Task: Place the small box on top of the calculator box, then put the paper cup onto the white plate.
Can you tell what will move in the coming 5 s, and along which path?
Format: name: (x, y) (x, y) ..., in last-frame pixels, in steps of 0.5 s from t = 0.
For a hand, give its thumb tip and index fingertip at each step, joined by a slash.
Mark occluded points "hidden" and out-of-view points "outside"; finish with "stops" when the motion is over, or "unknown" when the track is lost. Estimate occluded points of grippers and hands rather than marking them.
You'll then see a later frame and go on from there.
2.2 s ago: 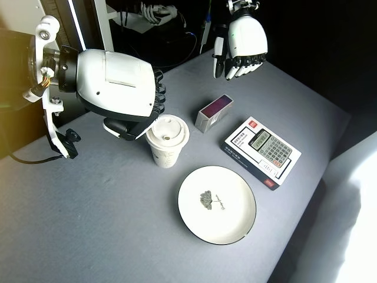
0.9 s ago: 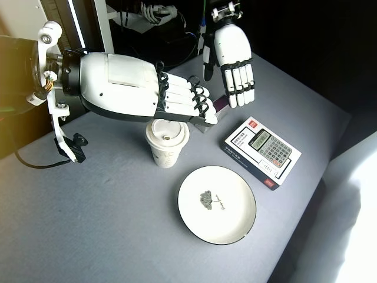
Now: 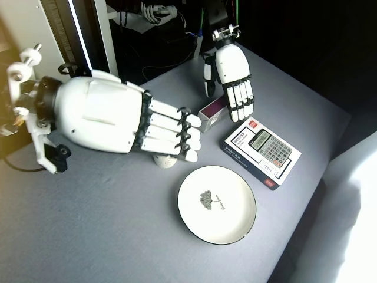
small purple and white box: (214, 113) (212, 111) (210, 108) (217, 111) (232, 117) (249, 126) (259, 133) (260, 136) (259, 140) stops
left robot hand: (148, 96)/(200, 122) (149, 94)/(206, 113) (150, 98)/(207, 111) (151, 98)/(206, 111) (151, 98)/(206, 110) (152, 96)/(205, 108) (152, 95)/(204, 106) (152, 94)/(203, 105) (151, 93)/(203, 104) (165, 85)/(217, 87) (163, 96)/(207, 97)
right robot hand: (210, 96)/(235, 121) (205, 98)/(223, 122) (207, 99)/(218, 118) (216, 100)/(228, 117) (236, 104)/(249, 121) (254, 112)/(265, 130) (262, 120)/(272, 138) (257, 124)/(278, 146) (249, 129)/(283, 154) (239, 110)/(304, 137) (206, 82)/(250, 117)

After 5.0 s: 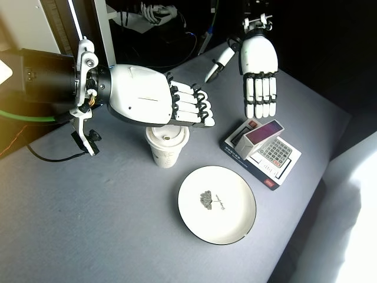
white lidded paper cup: (167, 141) (167, 141) (167, 141) (167, 141) (168, 141) (166, 141) (164, 142) (183, 142) (213, 152) (226, 173) (223, 183)
left robot hand: (163, 96)/(207, 97) (162, 110)/(206, 116) (161, 114)/(205, 118) (160, 118)/(204, 120) (158, 119)/(200, 122) (157, 120)/(189, 122) (157, 122)/(185, 123) (177, 120)/(207, 122) (210, 129)/(242, 131) (225, 153)/(256, 154) (220, 162)/(253, 167)
right robot hand: (206, 82)/(250, 117) (195, 69)/(233, 107) (194, 70)/(231, 107) (193, 70)/(229, 107) (193, 71)/(227, 107) (194, 73)/(227, 107) stops

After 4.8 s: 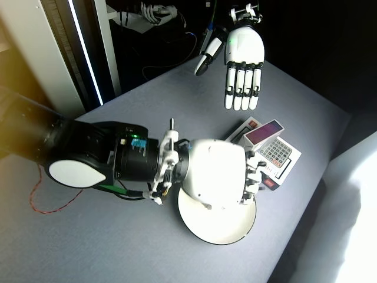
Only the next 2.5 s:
left robot hand: (220, 163)/(249, 165) (218, 160)/(260, 171) (216, 158)/(271, 178) (213, 152)/(276, 179) (204, 142)/(270, 169) (194, 139)/(265, 163)

